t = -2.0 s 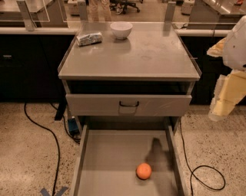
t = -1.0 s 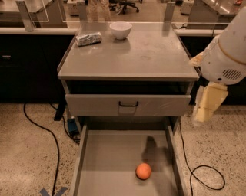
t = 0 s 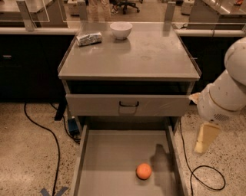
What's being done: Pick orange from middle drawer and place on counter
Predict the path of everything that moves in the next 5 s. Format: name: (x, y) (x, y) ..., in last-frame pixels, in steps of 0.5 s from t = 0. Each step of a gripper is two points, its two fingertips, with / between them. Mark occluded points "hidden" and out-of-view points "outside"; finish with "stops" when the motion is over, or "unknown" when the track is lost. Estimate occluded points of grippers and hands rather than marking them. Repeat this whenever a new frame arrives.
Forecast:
robot gripper: (189, 97)/(198, 153) (191, 112)/(195, 166) (183, 128)/(182, 180) (179, 129)/(179, 180) (168, 131)/(173, 182) (164, 137)/(172, 187) (164, 142)/(172, 190) (160, 146)/(166, 192) (154, 151)/(161, 194) (152, 151)/(159, 194) (150, 152)/(155, 194)

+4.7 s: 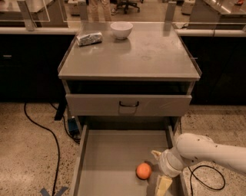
orange: (144, 171) (144, 171) (144, 171) (144, 171) (144, 171) (144, 173) (143, 176) (143, 179) (143, 173) (143, 162) (143, 146)
robot gripper: (152, 152)/(158, 194) (149, 152)/(154, 194) (145, 152)/(150, 193) (144, 154)/(148, 193) (140, 160)/(145, 194) (139, 162)/(144, 194) (139, 167)/(143, 192) (139, 170)/(142, 189) (138, 164)/(143, 184) (137, 152)/(143, 173) (137, 136)/(143, 158)

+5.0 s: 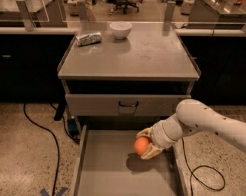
orange: (143, 146) (142, 130) (141, 114) (144, 98) (147, 82) (150, 65) (145, 54) (135, 52) (128, 57) (125, 60) (123, 61)
robot gripper: (137, 136)/(143, 158) (135, 120)/(142, 141) (133, 105)/(141, 125) (137, 88)/(144, 109) (140, 71)/(147, 93) (143, 54)/(150, 76) (138, 44)/(145, 65) (128, 43)/(135, 63) (121, 48)/(129, 67) (118, 52)/(125, 70) (116, 53)/(123, 71)

